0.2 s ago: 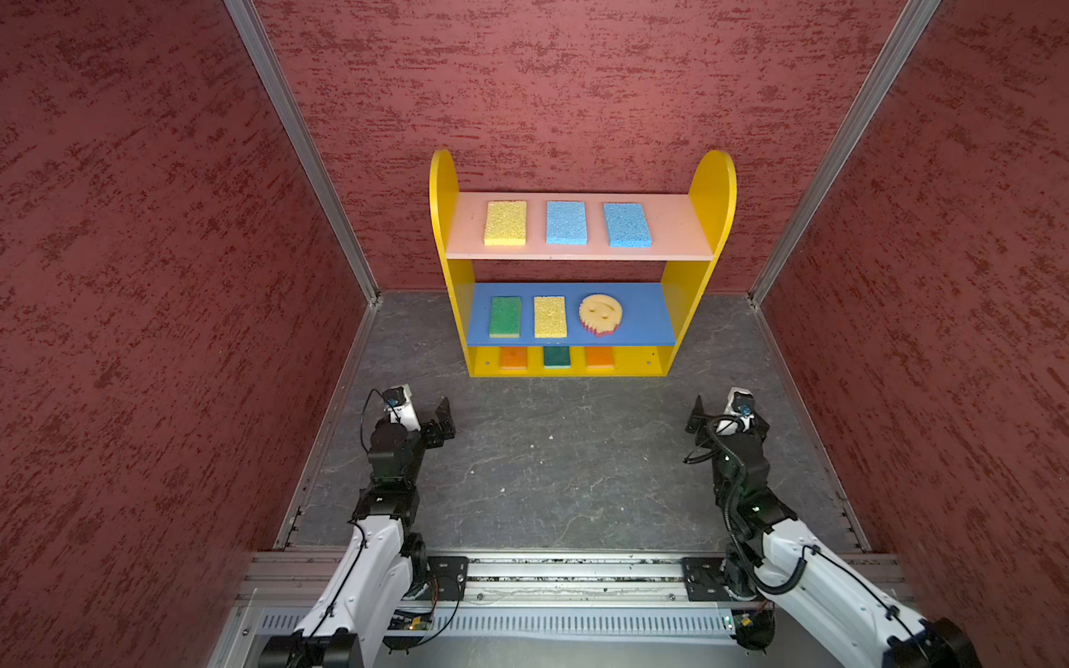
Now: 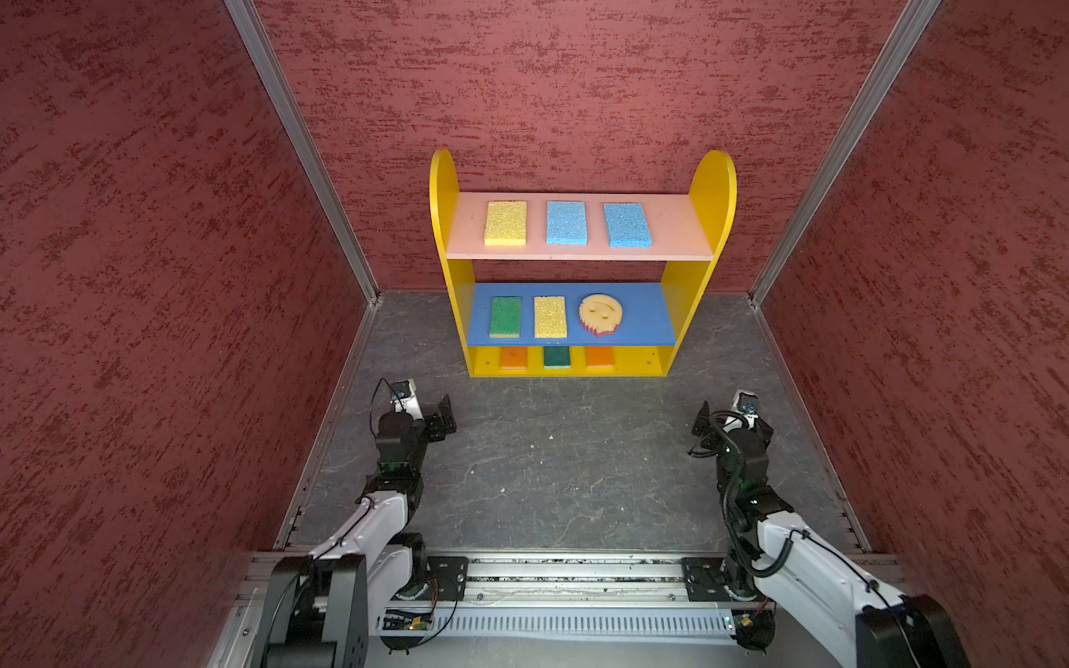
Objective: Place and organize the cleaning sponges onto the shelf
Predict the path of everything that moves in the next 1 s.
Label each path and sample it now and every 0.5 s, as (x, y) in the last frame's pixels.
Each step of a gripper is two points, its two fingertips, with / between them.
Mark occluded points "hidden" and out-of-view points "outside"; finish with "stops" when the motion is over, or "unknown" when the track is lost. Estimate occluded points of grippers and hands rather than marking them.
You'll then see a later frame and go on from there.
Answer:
robot's left gripper: (406, 404)/(446, 397) (412, 370)/(450, 364) (418, 381)/(455, 378)
robot's right gripper: (706, 403)/(750, 414) (716, 381)/(757, 394) (708, 372)/(747, 383)

